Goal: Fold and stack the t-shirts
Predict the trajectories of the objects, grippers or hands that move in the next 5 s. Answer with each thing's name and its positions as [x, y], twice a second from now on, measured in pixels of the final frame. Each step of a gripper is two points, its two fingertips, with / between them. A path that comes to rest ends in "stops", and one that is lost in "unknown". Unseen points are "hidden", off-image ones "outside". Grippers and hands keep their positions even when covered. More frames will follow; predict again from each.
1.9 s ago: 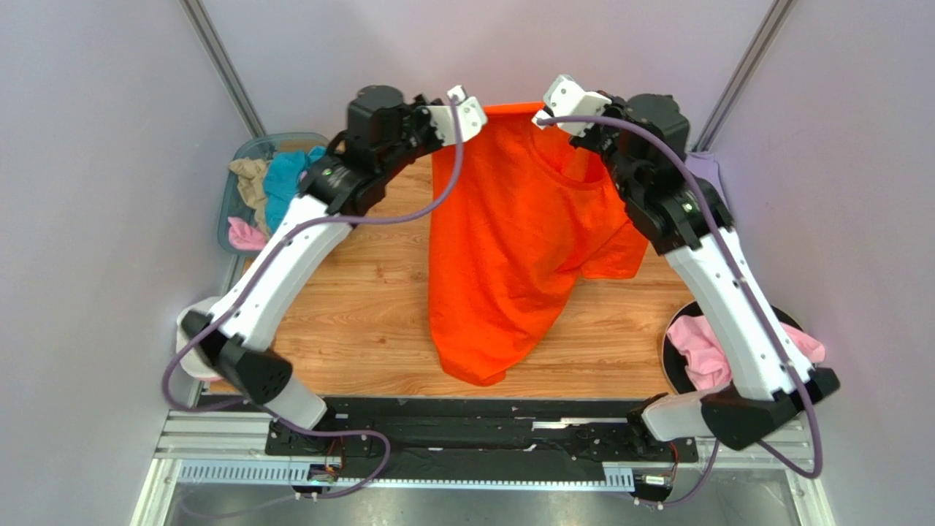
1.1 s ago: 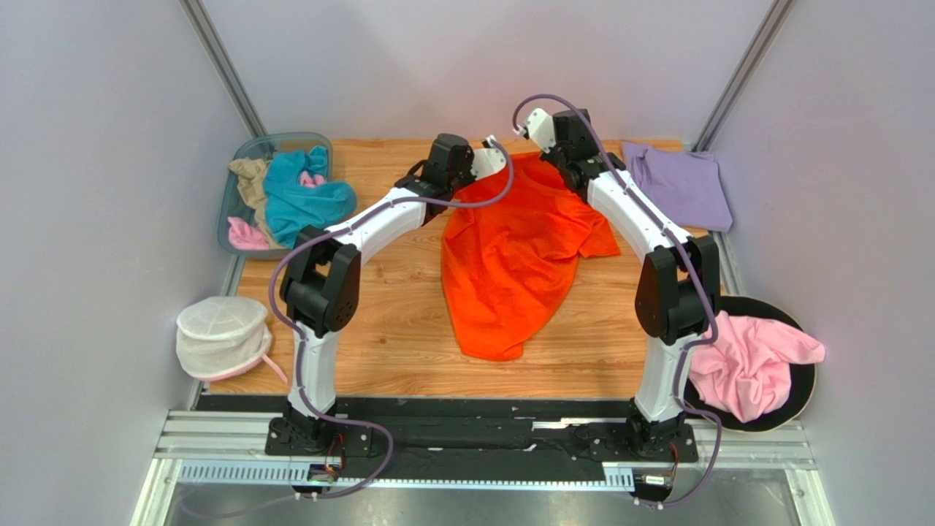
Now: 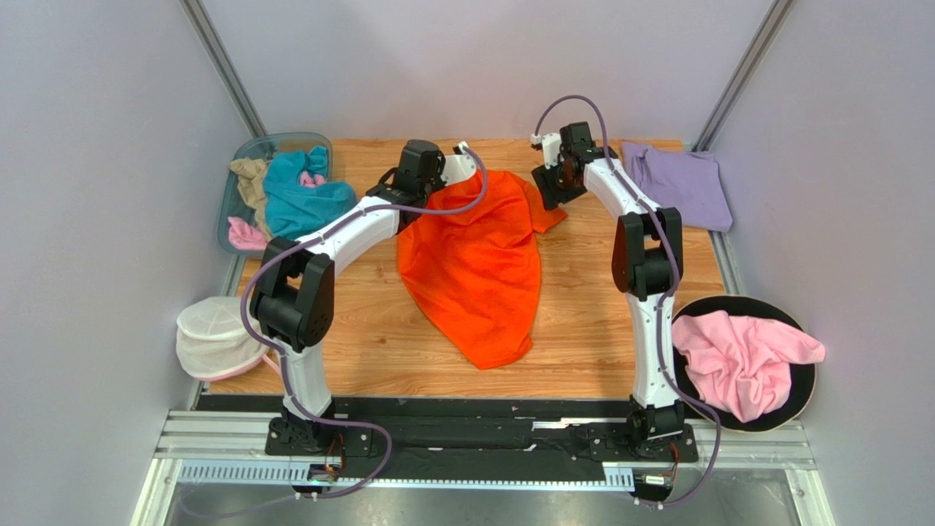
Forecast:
orange t-shirt: [476, 256] [476, 257] [476, 257] [479, 209] [503, 145] [483, 216] [489, 274] [492, 280] [481, 265] [476, 260] [475, 257]
robot's left gripper: [413, 171]/[413, 171] [414, 177]/[414, 177] [409, 184]/[409, 184] [380, 98]/[380, 98] [286, 87]/[286, 87] [282, 134]/[282, 134] [383, 158]/[383, 158] [403, 186]/[403, 186] [401, 150]/[401, 150] [389, 138]/[401, 159] [372, 132]/[391, 157]
robot's right gripper: [549, 208]/[565, 200] [544, 217]/[563, 208] [555, 217]/[555, 217] [615, 137]/[615, 136] [726, 105]/[727, 105] [729, 153]/[730, 153] [647, 163]/[647, 162] [609, 200]/[611, 197] [609, 176]/[611, 175] [602, 185]/[611, 177] [571, 209]/[583, 197]

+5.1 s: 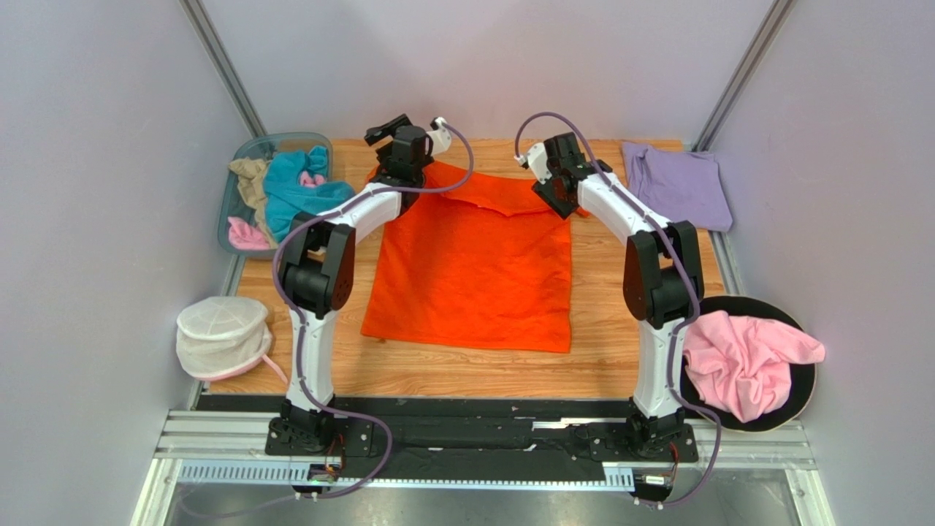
orange t-shirt: [475, 257] [470, 254] [469, 254] [467, 254] [467, 254] [467, 254] [467, 254] [469, 256] [469, 262] [458, 269] [456, 269]
robot's left gripper: [370, 131]/[389, 156] [373, 103]/[392, 130] [378, 117]/[389, 145] [374, 124]/[382, 151] [363, 111]/[374, 137] [373, 158]/[396, 190] [450, 245]/[463, 281] [484, 272]/[491, 309] [475, 284]/[482, 319] [444, 297]/[450, 330] [445, 300]/[449, 330]
robot's right gripper: [569, 210]/[581, 198] [556, 254]/[567, 241] [551, 276]/[561, 263] [559, 285]/[569, 272] [560, 280]/[571, 267] [571, 239]/[587, 225] [582, 200]/[601, 190] [585, 204]/[604, 194] [586, 224]/[604, 214] [585, 227]/[603, 216] [534, 226]/[547, 214]

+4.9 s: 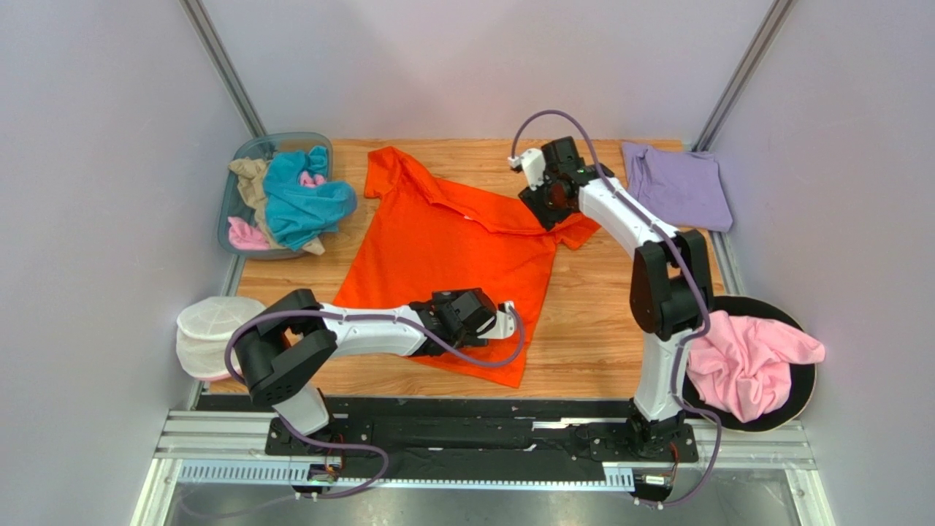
orange t-shirt: [456, 269] [454, 270] [454, 272] [455, 273] [458, 273] [463, 270] [475, 262] [485, 268] [494, 271] stops
robot's left gripper: [445, 300]/[449, 330] [447, 298]/[451, 330] [450, 303]/[452, 336] [450, 304]/[452, 336] [450, 304]/[452, 337] [449, 303]/[451, 335] [440, 297]/[439, 327] [420, 296]/[419, 326] [396, 246]/[400, 275] [399, 224]/[402, 251] [393, 226]/[398, 254]
robot's right gripper: [543, 225]/[557, 213] [517, 236]/[528, 222] [517, 229]/[520, 226] [525, 214]/[525, 213] [544, 183]/[544, 183] [563, 186]/[564, 185] [588, 201]/[589, 200] [605, 236]/[606, 235] [611, 263]/[612, 262] [604, 277]/[616, 265] [571, 199]/[587, 185]

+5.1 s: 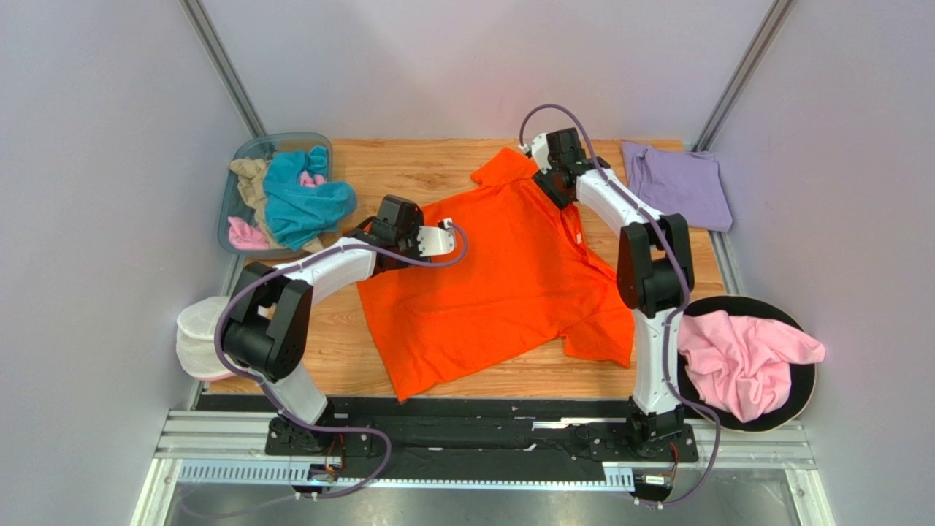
orange t-shirt: [495, 273] [495, 273] [492, 261] [489, 254] stops
robot's left gripper: [392, 227]/[397, 254] [392, 232]/[397, 259] [395, 219]/[397, 246] [384, 198]/[385, 223] [388, 187]/[388, 211] [386, 179]/[390, 210] [376, 188]/[386, 226] [359, 260]/[365, 299] [359, 263]/[365, 301] stops
robot's right gripper: [566, 200]/[581, 186] [561, 205]/[575, 192] [567, 197]/[579, 182] [575, 197]/[587, 183] [587, 214]/[599, 200] [585, 216]/[605, 195] [561, 226]/[584, 203] [565, 352]/[574, 323] [574, 379]/[577, 351] [567, 382]/[569, 356] [568, 376]/[568, 376]

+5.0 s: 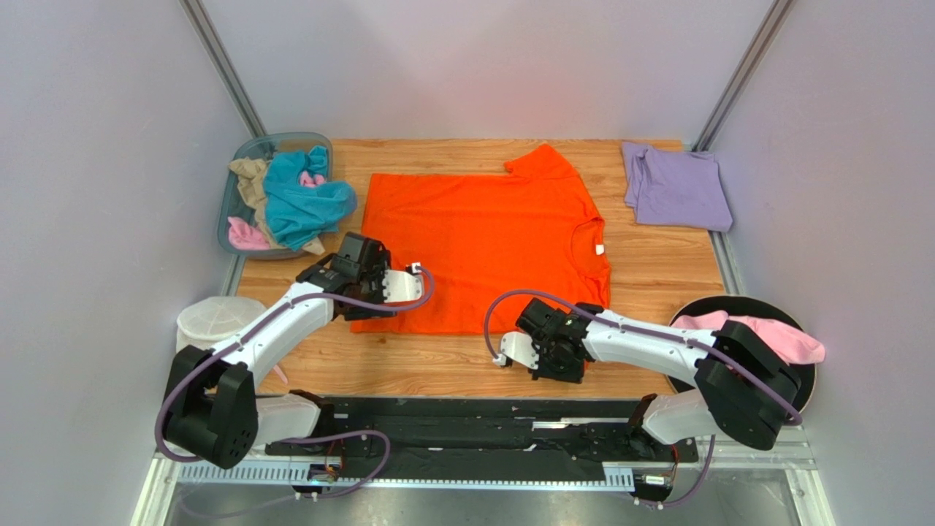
orange t-shirt: [488, 254] [488, 254] [488, 254] [488, 254] [488, 254] [488, 254] [487, 253] [486, 243] [486, 236] stops
robot's left gripper: [358, 269]/[361, 305] [354, 288]/[353, 325] [362, 308]/[360, 344] [365, 313]/[364, 338] [361, 333]/[361, 333] [358, 327]/[358, 327] [358, 317]/[358, 317] [358, 292]/[358, 292] [363, 263]/[363, 263] stops
robot's right gripper: [568, 376]/[568, 376] [571, 366]/[571, 366] [568, 355]/[568, 355] [569, 354]/[569, 354] [573, 353]/[573, 353] [572, 349]/[572, 348] [575, 329]/[575, 329] [578, 279]/[578, 279] [571, 242]/[571, 241] [558, 217]/[558, 217] [557, 214]/[557, 213]

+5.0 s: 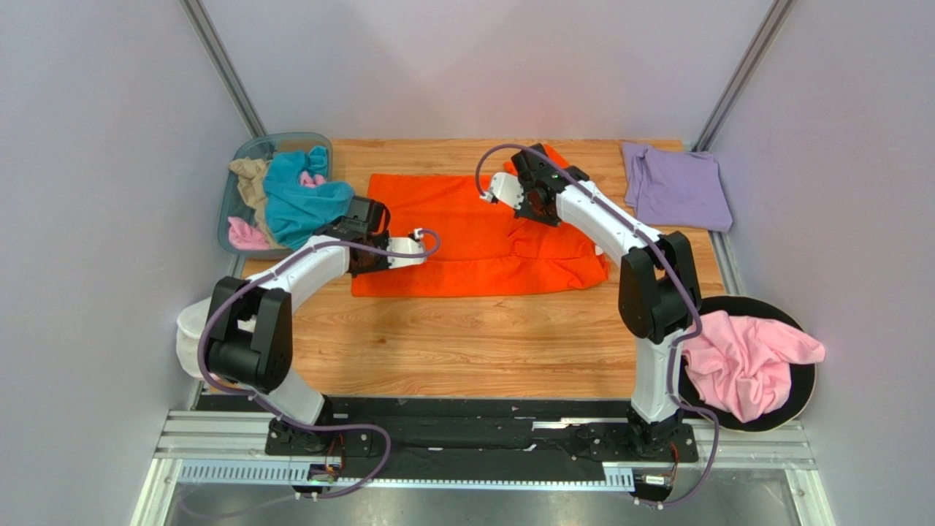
robot's left gripper: [363, 261]/[363, 261] [363, 259]/[363, 259] [365, 255]/[365, 255] [365, 255]/[365, 255] [366, 251]/[366, 251] [364, 237]/[366, 248] [357, 202]/[365, 225] [372, 173]/[386, 199] [375, 189]/[388, 215] [376, 200]/[387, 225] [378, 211]/[387, 238]
robot's right gripper: [557, 214]/[557, 213] [562, 213]/[562, 213] [561, 206]/[561, 206] [558, 199]/[558, 199] [559, 197]/[559, 197] [562, 215]/[568, 197] [570, 202]/[583, 180] [569, 178]/[591, 162] [563, 210]/[583, 195] [565, 214]/[584, 199] [569, 227]/[588, 210]

